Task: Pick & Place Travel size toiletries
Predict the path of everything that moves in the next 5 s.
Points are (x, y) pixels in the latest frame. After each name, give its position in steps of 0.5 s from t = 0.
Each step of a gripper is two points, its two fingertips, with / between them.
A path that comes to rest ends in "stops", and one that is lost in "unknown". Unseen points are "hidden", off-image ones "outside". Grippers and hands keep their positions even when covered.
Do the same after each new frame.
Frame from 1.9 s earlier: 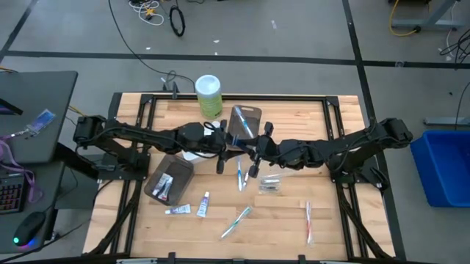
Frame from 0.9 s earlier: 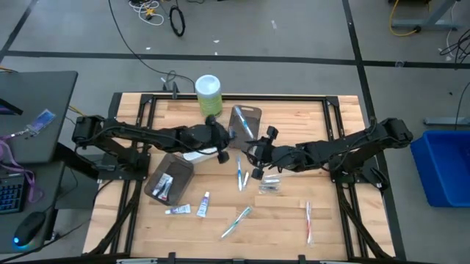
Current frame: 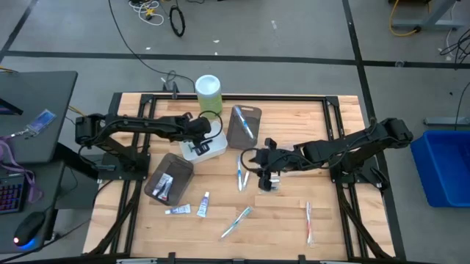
red wrapped toothbrush: (308, 223) (308, 223) (308, 223) (308, 224) (303, 220) (277, 176) (256, 127) (242, 127) stops
robot's left gripper: (201, 133)/(203, 136) (209, 128)/(212, 134) (217, 125)/(220, 130) (219, 129)/(222, 133) (219, 129)/(222, 134) stops
robot's right gripper: (248, 169)/(250, 162) (284, 204)/(288, 200) (302, 219)/(309, 217) (304, 221)/(311, 219) (304, 216)/(305, 216) (267, 162)/(267, 162) (249, 117)/(249, 117) (244, 125)/(247, 122) (246, 131)/(249, 128) (254, 189)/(255, 184) (267, 181)/(269, 177)

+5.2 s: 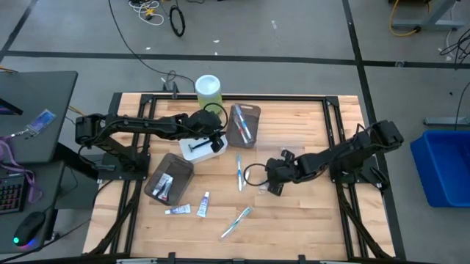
silver nail clipper: hidden hidden (271, 181) (273, 178) (275, 172) (277, 154) hidden hidden hidden hidden hidden
robot's left gripper: (223, 128)/(226, 133) (223, 128)/(226, 133) (223, 128)/(226, 133) (223, 128)/(226, 133) (223, 128)/(226, 132) (223, 128)/(226, 132) (226, 135)/(228, 140) (228, 172)/(228, 178) (220, 175)/(221, 182) (207, 197)/(206, 206) (206, 194)/(210, 200)
robot's right gripper: (270, 175)/(273, 170) (271, 195)/(272, 187) (276, 192)/(277, 184) (271, 194)/(271, 192) (276, 160)/(277, 158) (285, 153)/(286, 151) (274, 149)/(277, 142) (260, 149)/(263, 143) (259, 149)/(262, 143) stops

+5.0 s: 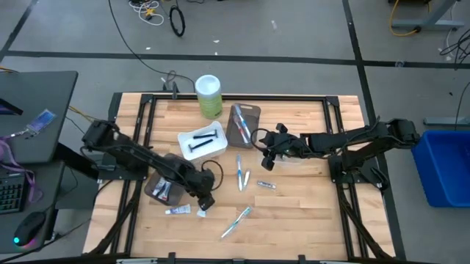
robot's left gripper: (206, 194)/(210, 200) (206, 194)/(210, 200) (201, 199)/(205, 205) (194, 191)/(198, 198) (210, 186)/(213, 195) (217, 188)/(219, 197) (216, 191)/(219, 200) (212, 193)/(215, 201) (207, 192)/(211, 200) (198, 188)/(204, 196) (195, 198)/(202, 204)

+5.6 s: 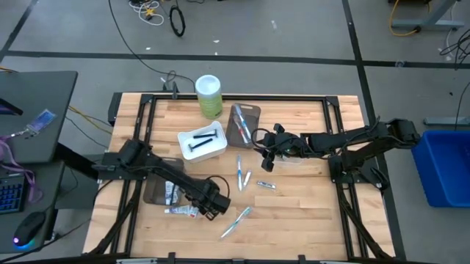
small toothpaste tube: (195, 206) (200, 198) (182, 184) (163, 173) stops
robot's left gripper: (193, 202)/(199, 209) (201, 197)/(202, 200) (199, 168)/(200, 169) (166, 172)/(167, 173) (168, 178)/(170, 179) (171, 174)/(174, 179) (201, 157)/(203, 162) (226, 153)/(229, 158) (234, 165)/(238, 168) (241, 165)/(243, 168) (220, 145)/(223, 149)
robot's right gripper: (254, 149)/(257, 143) (254, 149)/(257, 143) (255, 149)/(257, 144) (256, 151)/(258, 146) (249, 143)/(251, 137) (245, 135)/(249, 126) (241, 139)/(242, 131) (238, 160)/(238, 152) (239, 161)/(240, 154) (240, 162)/(240, 154) (245, 158)/(247, 151)

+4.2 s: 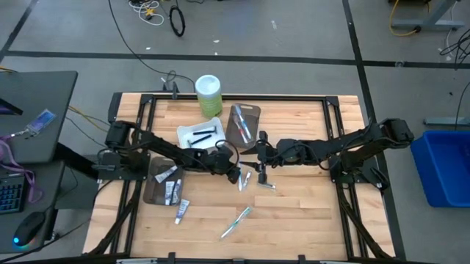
blue wrapped toothbrush: (239, 173) (239, 173) (239, 173) (239, 173) (239, 173) (239, 168) (238, 155) (237, 142) (238, 133) (241, 128) (240, 128)
robot's left gripper: (236, 166)/(240, 168) (241, 161)/(244, 165) (203, 132)/(206, 137) (197, 129)/(199, 133) (201, 122)/(203, 126) stops
robot's right gripper: (240, 162)/(240, 154) (241, 162)/(241, 154) (244, 153)/(246, 146) (234, 159)/(236, 153) (237, 170)/(242, 166) (239, 176)/(243, 172) (241, 177)/(241, 177) (241, 156)/(241, 156) (242, 119)/(243, 119) (241, 123)/(246, 120) (237, 158)/(241, 151)

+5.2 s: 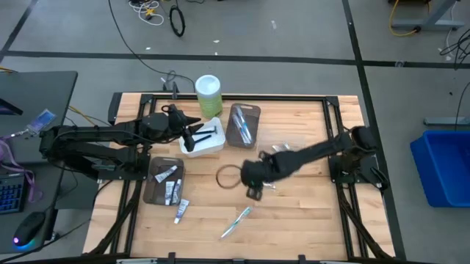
silver nail clipper: (267, 185) hidden hidden hidden hidden hidden (280, 153) hidden hidden hidden hidden
robot's left gripper: (201, 119)/(204, 124) (202, 120)/(204, 124) (202, 120)/(204, 124) (202, 120)/(204, 124) (202, 120)/(204, 124) (202, 120)/(204, 124) (202, 120)/(204, 124) (217, 142)/(219, 148) (211, 167)/(212, 173) (167, 210)/(169, 215) (151, 206)/(154, 211)
robot's right gripper: (250, 180)/(253, 173) (263, 187)/(269, 177) (264, 184)/(266, 181) (270, 158)/(271, 157) (273, 142)/(275, 140) (267, 144)/(272, 139) (246, 149)/(249, 143) (246, 165)/(246, 158) (245, 165)/(244, 157) (238, 160)/(237, 152) (235, 158)/(234, 150)

